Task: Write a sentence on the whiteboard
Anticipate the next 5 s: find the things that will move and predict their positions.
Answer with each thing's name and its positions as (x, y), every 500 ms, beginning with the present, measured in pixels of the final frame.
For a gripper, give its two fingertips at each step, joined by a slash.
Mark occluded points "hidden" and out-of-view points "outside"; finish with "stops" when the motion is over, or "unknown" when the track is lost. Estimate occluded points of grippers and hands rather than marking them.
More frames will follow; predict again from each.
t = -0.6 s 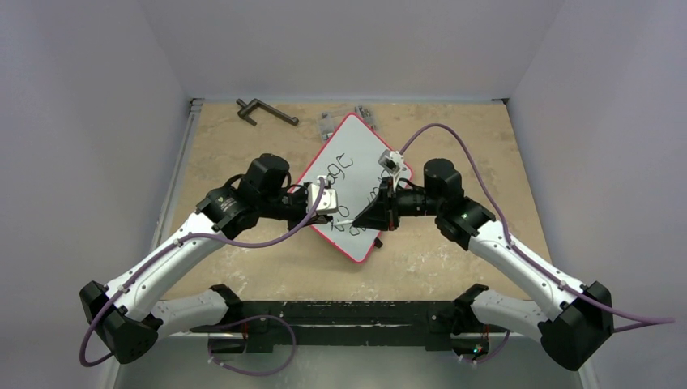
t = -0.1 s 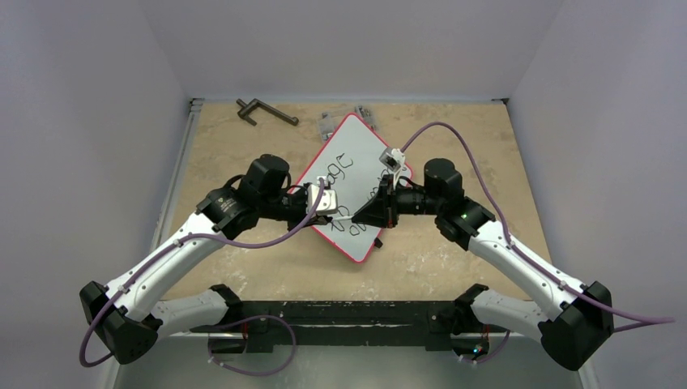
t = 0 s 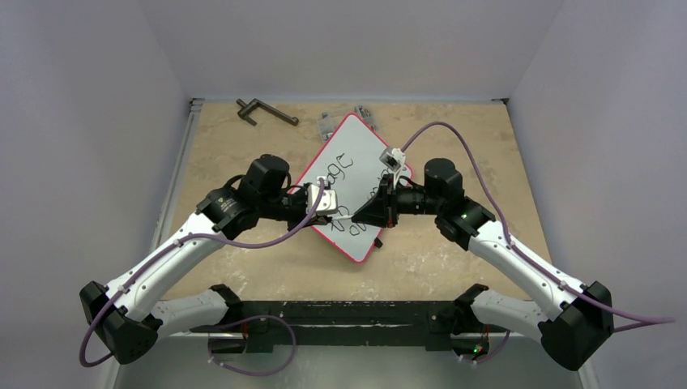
white marker pen: (347, 217) (347, 215) (347, 214) (347, 214) (345, 214) (345, 214) (345, 215) (342, 217) (338, 220) (327, 226) (317, 222)
robot's left gripper: (327, 219)/(327, 221) (327, 219)/(327, 221) (327, 219)/(327, 221) (326, 218)/(326, 220) (326, 218)/(326, 220) (326, 218)/(326, 220) (326, 218)/(326, 220) (326, 218)/(326, 220) (326, 222)/(326, 224) (322, 227)/(322, 229) (312, 223)/(313, 225)
robot's right gripper: (353, 216)/(354, 214) (353, 213)/(354, 211) (353, 212)/(354, 211) (353, 212)/(354, 211) (352, 213)/(352, 212) (352, 213)/(353, 211) (352, 214)/(353, 213) (351, 215)/(352, 214) (343, 219)/(343, 217) (333, 225)/(334, 223) (321, 220)/(322, 219)

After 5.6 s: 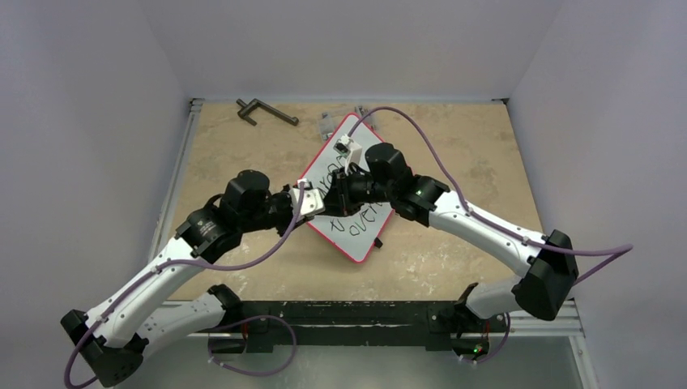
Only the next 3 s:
robot's left gripper: (310, 206)/(313, 216) (305, 182)/(319, 214) (270, 156)/(303, 179) (244, 154)/(282, 165) (241, 154)/(279, 164) (238, 153)/(277, 163) (234, 153)/(274, 162)
robot's right gripper: (317, 210)/(319, 209) (356, 172)/(358, 171) (428, 175)/(430, 176) (435, 195)/(437, 196) (421, 191)/(448, 204) (414, 174)/(443, 178) (414, 187)/(440, 182)

